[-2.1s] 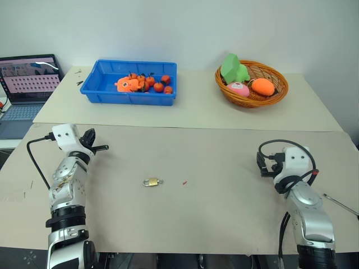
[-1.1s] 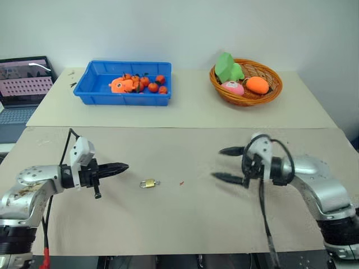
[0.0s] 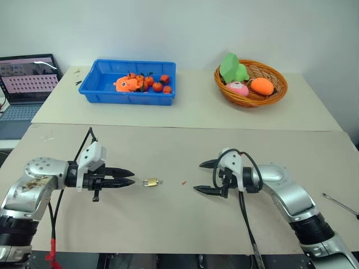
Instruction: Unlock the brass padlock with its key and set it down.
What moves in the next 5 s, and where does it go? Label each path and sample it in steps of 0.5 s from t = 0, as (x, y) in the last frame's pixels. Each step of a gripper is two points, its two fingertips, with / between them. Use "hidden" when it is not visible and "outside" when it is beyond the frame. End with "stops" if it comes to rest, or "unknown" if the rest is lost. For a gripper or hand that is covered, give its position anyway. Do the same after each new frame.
brass padlock: (151, 182) (151, 182) (152, 182) (152, 182) (149, 175) (146, 168) (145, 160) (151, 155) (156, 160) (157, 165) (156, 166)
small silver key: (160, 182) (161, 181) (161, 181) (162, 181) (159, 174) (156, 168) (155, 160) (162, 156) (167, 161) (168, 166) (168, 167)
screwdriver: (344, 207) (345, 207) (346, 207) (353, 217) hidden hidden hidden hidden hidden hidden hidden
left gripper: (135, 174)/(135, 182) (141, 172)/(142, 185) (147, 172)/(150, 190) (153, 171)/(156, 193) (152, 167)/(154, 183) (150, 162)/(152, 174) (150, 156)/(151, 165) (157, 151)/(158, 161) (162, 155)/(162, 166) (163, 161)/(163, 171) (162, 162)/(162, 172)
right gripper: (193, 187)/(199, 166) (192, 184)/(200, 163) (190, 182)/(199, 160) (189, 180)/(198, 158) (193, 177)/(202, 154) (197, 174)/(206, 151) (197, 168)/(204, 144) (182, 166)/(182, 149) (173, 172)/(170, 158) (170, 171)/(168, 161) (169, 168)/(167, 163)

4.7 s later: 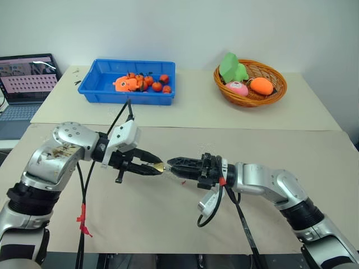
right gripper: (169, 169)/(167, 162) (168, 166)/(168, 164) (168, 165)/(168, 163) (167, 163)/(167, 161) (169, 163)/(168, 158) (172, 163)/(169, 153) (168, 161)/(166, 152) (165, 165)/(161, 154) (162, 168)/(157, 156) stops

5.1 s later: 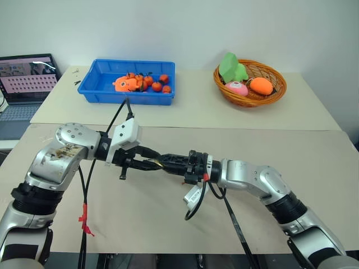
left gripper: (163, 157)/(163, 168) (163, 157)/(163, 168) (163, 150)/(163, 175) (125, 118)/(127, 124) (144, 168)/(144, 169) (152, 152)/(152, 154) (153, 155)/(152, 157) (153, 159)/(153, 160) (154, 158)/(154, 160) stops
right gripper: (160, 166)/(156, 159) (159, 164)/(156, 160) (159, 164)/(156, 160) (162, 166)/(160, 163) (164, 163)/(162, 159) (163, 162)/(162, 159) (163, 162)/(161, 158) (162, 162)/(161, 158) (161, 162)/(160, 159) (161, 162)/(159, 158) (162, 159)/(160, 154)

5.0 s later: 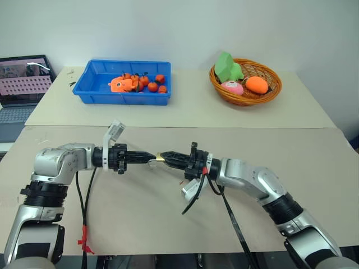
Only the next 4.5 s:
brass padlock: (157, 159) (157, 145) (156, 150) (158, 150) (170, 161) (172, 169) (172, 175) (174, 179) stops
left gripper: (156, 157)/(156, 158) (156, 157)/(156, 158) (156, 156)/(156, 158) (157, 155)/(157, 157) (152, 159)/(152, 161) (148, 170)/(148, 172) (146, 181)/(146, 183) (148, 168)/(150, 194) (147, 157)/(155, 179) (140, 146)/(155, 162)
right gripper: (162, 159)/(160, 154) (163, 145)/(161, 140) (162, 151)/(160, 145) (163, 151)/(162, 145) (174, 162)/(172, 158) (176, 170)/(175, 166) (176, 178)/(174, 169) (187, 183)/(187, 162) (214, 155)/(232, 143) (229, 155)/(252, 150)

